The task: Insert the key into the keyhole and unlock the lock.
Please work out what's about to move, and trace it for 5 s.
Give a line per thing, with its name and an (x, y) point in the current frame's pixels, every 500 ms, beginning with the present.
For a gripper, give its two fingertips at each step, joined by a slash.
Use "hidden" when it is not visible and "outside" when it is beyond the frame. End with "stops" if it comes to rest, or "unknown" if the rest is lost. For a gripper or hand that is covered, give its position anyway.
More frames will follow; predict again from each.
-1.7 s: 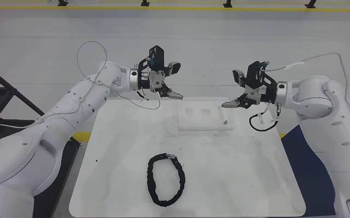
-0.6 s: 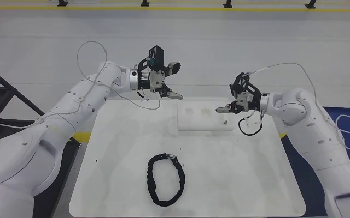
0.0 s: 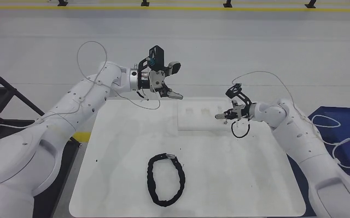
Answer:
small silver key: (225, 123) (225, 123) (225, 123) hidden hidden hidden (223, 122) (223, 122) (224, 122) (229, 124) (235, 120)
robot's right gripper: (215, 118)/(231, 106) (213, 118)/(232, 117) (212, 119)/(232, 118) (210, 123)/(231, 121) (217, 122)/(227, 122) (222, 124)/(227, 124) (225, 122)/(226, 122) (224, 118)/(225, 118) (224, 120)/(224, 120) (231, 126)/(231, 126) (241, 117)/(241, 117)

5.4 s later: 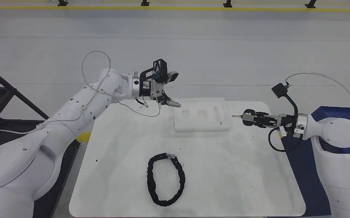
small silver key: (239, 116) (239, 116) (239, 116) (239, 116) (239, 116) (239, 116) (239, 116) (238, 118) (237, 124) (237, 140) (236, 144)
black chain lock: (166, 179) (166, 179) (166, 179) (166, 179) (166, 179) (166, 179) (167, 178) (170, 175) (178, 171) (196, 150) (199, 155)
robot's left gripper: (178, 75)/(180, 108) (171, 115)/(167, 146) (165, 126)/(160, 157) (164, 133)/(159, 163) (167, 141)/(162, 170) (171, 146)/(164, 172) (171, 157)/(170, 158) (182, 149)/(182, 151) (194, 151)/(193, 153) (203, 141)/(203, 142) (204, 139)/(203, 141)
robot's right gripper: (241, 117)/(241, 117) (241, 117)/(241, 117) (241, 117)/(241, 117) (241, 117)/(241, 117) (241, 117)/(241, 117) (241, 117)/(241, 117) (241, 117)/(241, 117) (241, 117)/(241, 117) (239, 124)/(239, 124) (239, 140)/(239, 140) (237, 141)/(238, 141)

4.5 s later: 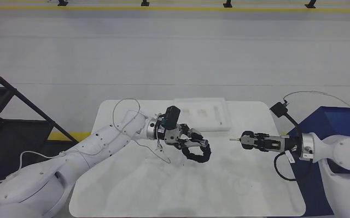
small silver key: (237, 140) (236, 144) (235, 148) (234, 151) (232, 151) (231, 151) (230, 151) (229, 151) (227, 153) (225, 153) (224, 155)
black chain lock: (196, 150) (199, 155) (202, 160) (205, 162) (208, 161) (210, 161) (210, 160) stops
robot's left gripper: (203, 141)/(203, 142) (204, 139)/(203, 141) (209, 144)/(209, 146) (221, 147)/(221, 148) (221, 152)/(221, 154) (219, 148)/(219, 150) stops
robot's right gripper: (239, 140)/(239, 140) (237, 141)/(238, 141) (236, 145)/(236, 145) (235, 153)/(235, 153) (232, 153)/(232, 153) (232, 152)/(233, 152) (231, 151)/(232, 151) (230, 151)/(231, 151) (229, 152)/(229, 152) (224, 155)/(224, 155) (224, 155)/(224, 154)

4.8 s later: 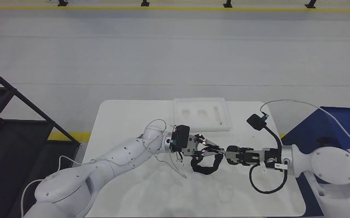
small silver key: (224, 154) (224, 156) (223, 159) (223, 161) (221, 164) (215, 160) (220, 161) (221, 160) (221, 159) (222, 158) (221, 156)
robot's left gripper: (220, 149)/(220, 151) (219, 149)/(218, 151) (214, 149)/(214, 150) (213, 149)/(213, 151) (213, 149)/(213, 151) (217, 157)/(216, 159) (216, 154)/(215, 156) (220, 151)/(219, 153) (219, 154)/(219, 156) stops
robot's right gripper: (224, 155)/(224, 155) (224, 154)/(225, 154) (223, 157)/(223, 157) (223, 160)/(223, 160) (223, 166)/(223, 166) (217, 167)/(217, 167) (221, 163)/(221, 163) (221, 163)/(222, 163) (222, 161)/(223, 161) (222, 159)/(223, 159) (222, 157)/(222, 157)

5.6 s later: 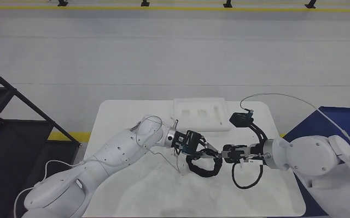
small silver key: (220, 154) (221, 148) (220, 150) (218, 150) (218, 148) (219, 147) (219, 145) (219, 144) (220, 144) (222, 142) (215, 140)
robot's left gripper: (218, 154)/(218, 155) (213, 149)/(213, 151) (211, 148)/(211, 150) (214, 148)/(214, 150) (215, 148)/(215, 150) (216, 149)/(216, 150) (216, 148)/(216, 150) (217, 148)/(216, 150) (215, 146)/(215, 147) (205, 145)/(205, 146) (203, 149)/(203, 150)
robot's right gripper: (221, 154)/(222, 154) (220, 147)/(221, 147) (219, 149)/(220, 149) (217, 150)/(218, 150) (218, 148)/(218, 148) (217, 146)/(218, 146) (217, 144)/(218, 144) (218, 142)/(218, 142) (217, 142)/(218, 142) (220, 142)/(220, 142) (215, 139)/(217, 140)

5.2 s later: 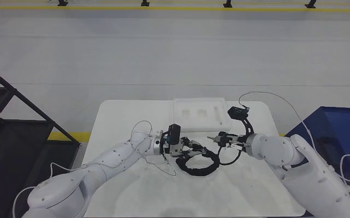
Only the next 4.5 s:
small silver key: (213, 138) (215, 138) (215, 152) (214, 156) (213, 155) (212, 154) (209, 151) (206, 149) (207, 147) (210, 146)
robot's right gripper: (216, 138)/(216, 138) (219, 137)/(219, 137) (219, 151)/(219, 151) (216, 155)/(217, 155) (216, 154)/(216, 154) (216, 153)/(216, 153) (215, 153)/(215, 153) (207, 149)/(220, 148) (209, 158)/(228, 137) (211, 167)/(227, 140)

